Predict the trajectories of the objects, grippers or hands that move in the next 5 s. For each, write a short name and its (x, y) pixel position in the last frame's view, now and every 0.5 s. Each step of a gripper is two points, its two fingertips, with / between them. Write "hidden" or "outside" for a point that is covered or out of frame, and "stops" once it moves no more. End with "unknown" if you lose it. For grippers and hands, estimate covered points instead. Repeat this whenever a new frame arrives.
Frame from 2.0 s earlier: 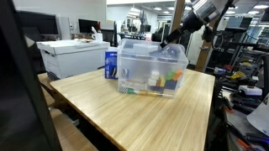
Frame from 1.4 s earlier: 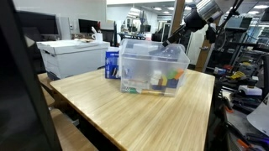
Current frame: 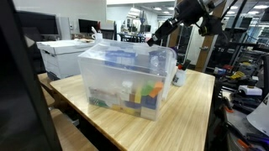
clear plastic bin: (127, 79) (132, 81) (136, 83) (140, 81) (141, 74) (140, 75) (139, 79) (138, 85) (135, 88) (136, 92) (138, 100)
yellow toy brick: (138, 95) (137, 94) (137, 94) (136, 93) hidden (202, 94) stops
orange toy brick: (156, 90) (157, 88) (158, 87) (161, 86) (184, 101) hidden hidden hidden hidden hidden hidden
green toy brick: (147, 90) (148, 87) (148, 85) (149, 83) hidden (154, 93) (153, 95) (154, 96) hidden hidden hidden
blue block: (149, 102) (149, 102) (149, 102) (154, 101) (165, 95) (165, 88) (166, 89) (166, 89) hidden hidden hidden
plain wooden block: (148, 113) (147, 115) (146, 117) (149, 112) (159, 99) (162, 99) (162, 101) (161, 103) hidden hidden (158, 107)
yellow block: (129, 111) (128, 111) (127, 112) (126, 112) hidden (146, 99) (145, 98) (145, 98) stops
small orange block: (116, 107) (114, 106) (113, 105) (111, 105) hidden (140, 80) hidden hidden hidden hidden (128, 94)
green checkered block: (98, 102) (97, 100) (96, 97) (95, 95) hidden hidden hidden hidden hidden hidden (128, 88)
black robot gripper: (147, 43)/(149, 46) (153, 44)/(155, 47) (158, 45)/(161, 47) (164, 45)/(167, 48) (168, 46)/(172, 49) (169, 47)/(172, 49) (170, 48)/(173, 51) (171, 49)/(174, 52) (171, 50)/(174, 52) (165, 53)/(168, 55) (159, 59)/(161, 61)

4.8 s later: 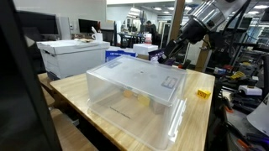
white mug with markers: (179, 77) (179, 77) (179, 77) (179, 77) (182, 77) (185, 79) stops
black robot gripper: (159, 60)/(161, 62) (158, 57)/(161, 59) (161, 58)/(163, 60) (172, 62)/(174, 64) (182, 68)/(184, 70) (184, 70)/(187, 73) (184, 71)/(188, 74) (185, 70)/(188, 74) (176, 59)/(180, 62) (167, 47)/(175, 52) (159, 35)/(172, 44)

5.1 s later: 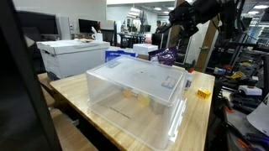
black robot gripper: (157, 32)/(171, 42) (161, 34)/(172, 49) (163, 37)/(176, 56) (164, 38)/(179, 59) (166, 35)/(182, 56) (163, 28)/(182, 45) (162, 19)/(181, 32) (162, 10)/(180, 22) (163, 6)/(179, 17) (162, 8)/(178, 18) (160, 16)/(175, 27)

